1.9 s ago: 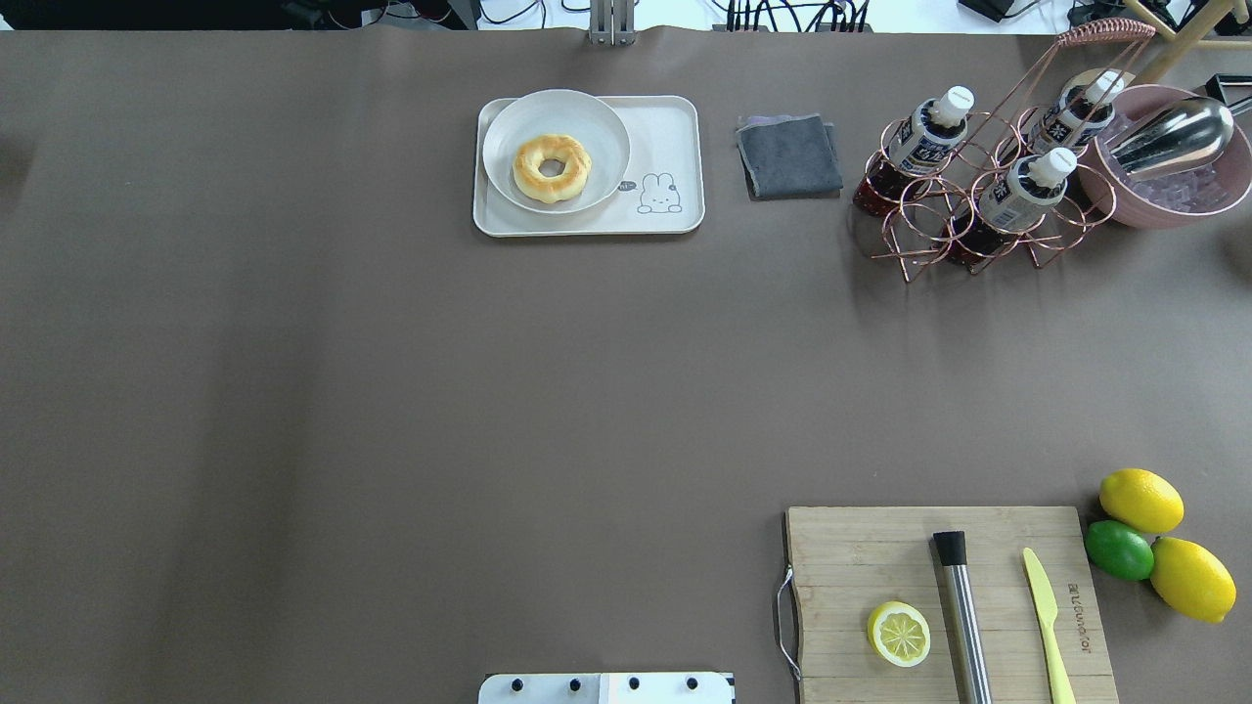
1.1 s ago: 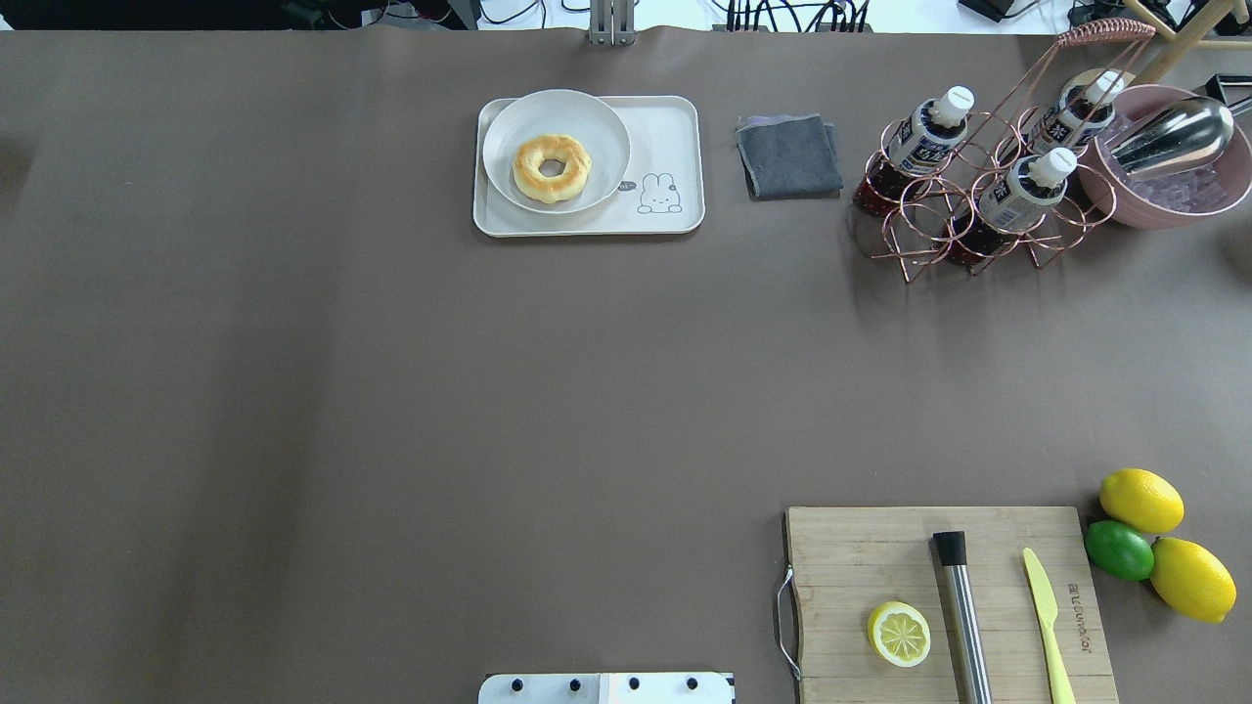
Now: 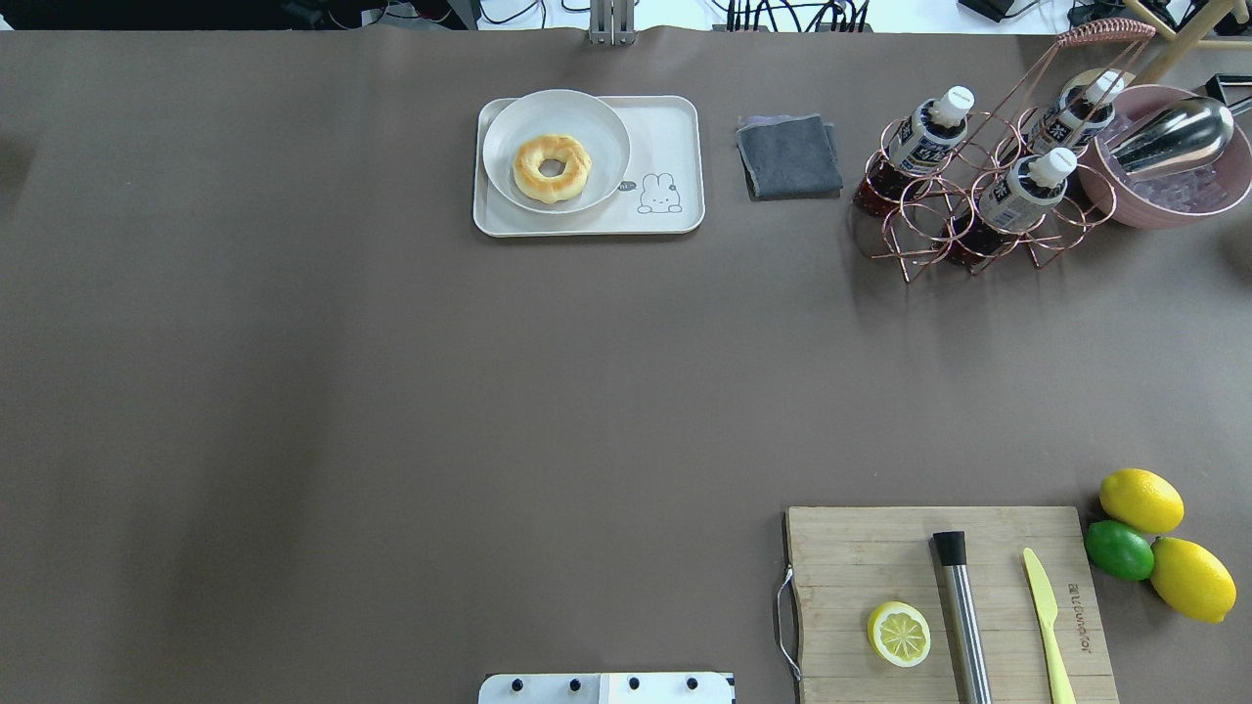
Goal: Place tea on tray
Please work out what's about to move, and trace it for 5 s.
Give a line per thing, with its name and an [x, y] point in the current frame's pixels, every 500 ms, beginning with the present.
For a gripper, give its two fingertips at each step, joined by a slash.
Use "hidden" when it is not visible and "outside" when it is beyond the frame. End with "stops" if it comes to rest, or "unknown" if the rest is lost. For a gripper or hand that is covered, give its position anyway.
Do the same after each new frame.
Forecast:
tea bottle with white cap: [1005, 209] [1005, 209] [1005, 209] [1005, 209] [1005, 209] [1005, 209] [1005, 209] [1005, 209] [1010, 204] [1033, 174] [1019, 152]
robot's right gripper: outside outside [1163, 248]/[1237, 239] [1036, 213]/[1108, 207] [1019, 200]/[1079, 194] [1018, 181]/[1073, 174] [1025, 171]/[1079, 164] [1023, 174]/[1068, 167] [1030, 170]/[1057, 165] [1069, 133]/[1097, 131] [1087, 77]/[1118, 79]

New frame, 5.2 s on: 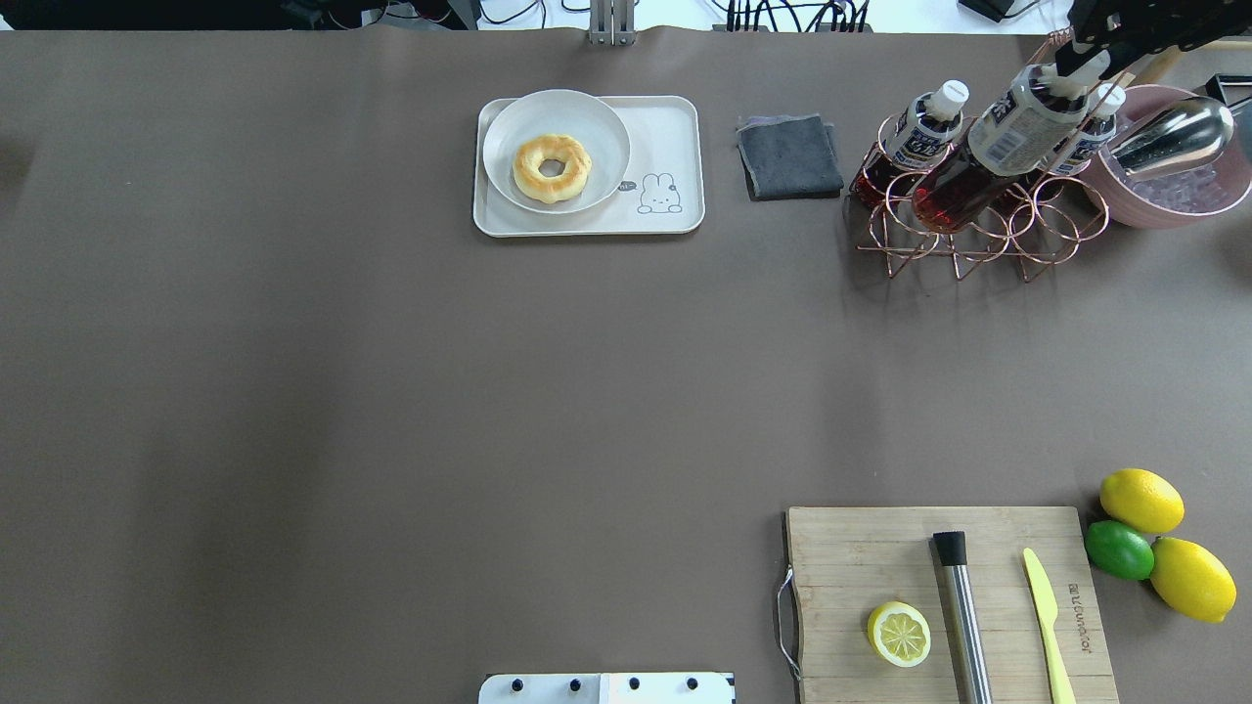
tea bottle with white cap: [1000, 147] [768, 240] [633, 323] [592, 352] [582, 360] stops
robot's left gripper: outside outside outside outside outside outside outside [46, 184]/[114, 197] [309, 214]/[397, 216] [469, 278]/[566, 275] [515, 308]/[606, 307]
robot's right gripper: [1050, 70]/[1084, 72] [792, 168]/[828, 172] [620, 269]/[655, 272] [573, 307]/[606, 309] [566, 320]/[598, 321] [547, 312]/[608, 314] [648, 246]/[740, 246] [885, 237]/[971, 222] [1112, 267]/[1194, 242] [1238, 300]/outside outside

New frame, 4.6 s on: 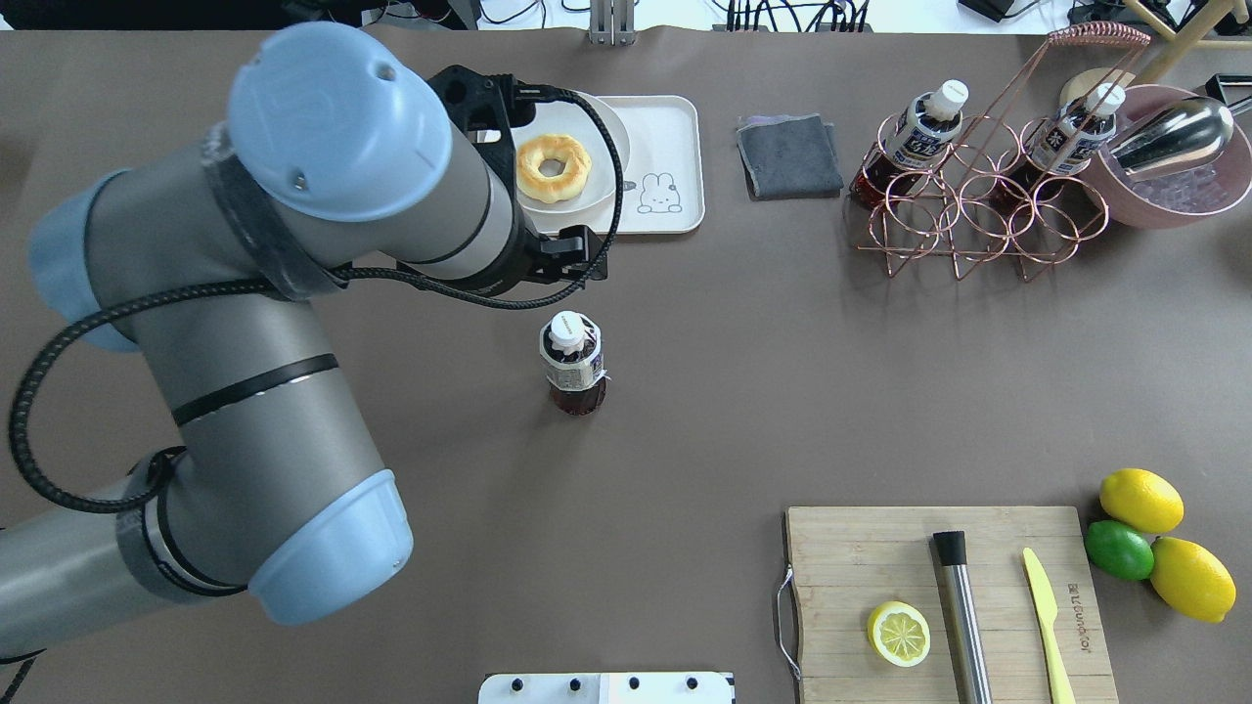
robot's left gripper: [481, 284]/[578, 280] [515, 309]/[605, 308] [530, 337]/[609, 340] [544, 336]/[611, 338] [539, 323]/[603, 325] [541, 325]/[595, 327] [557, 326]/[590, 327] [557, 284]/[591, 285] [607, 168]/[641, 166] [633, 80]/[665, 78] [649, 71]/[678, 69]
robot's right gripper: [1248, 303]/outside outside outside outside outside outside outside outside outside outside outside

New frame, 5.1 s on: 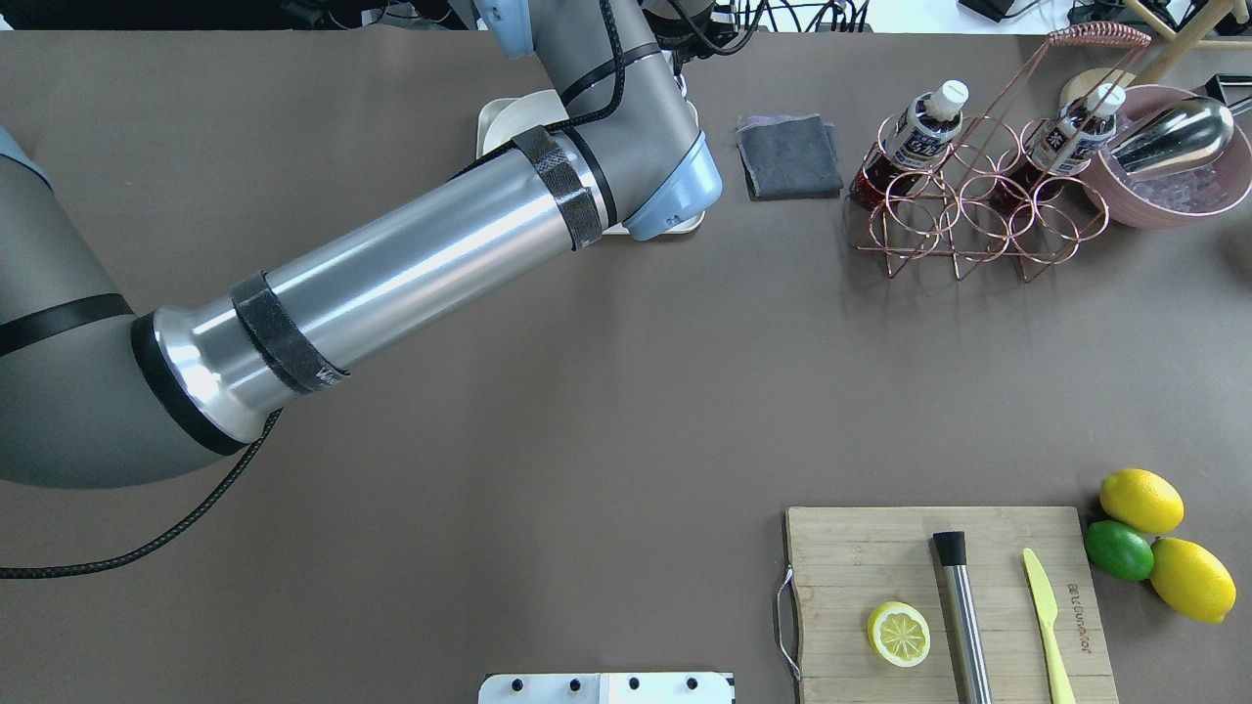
robot's left gripper: [649, 73]/[679, 71] [659, 81]/[688, 80] [666, 95]/[695, 93] [653, 96]/[704, 99] [636, 54]/[718, 56] [512, 76]/[600, 85] [194, 108]/[277, 136] outside outside outside outside

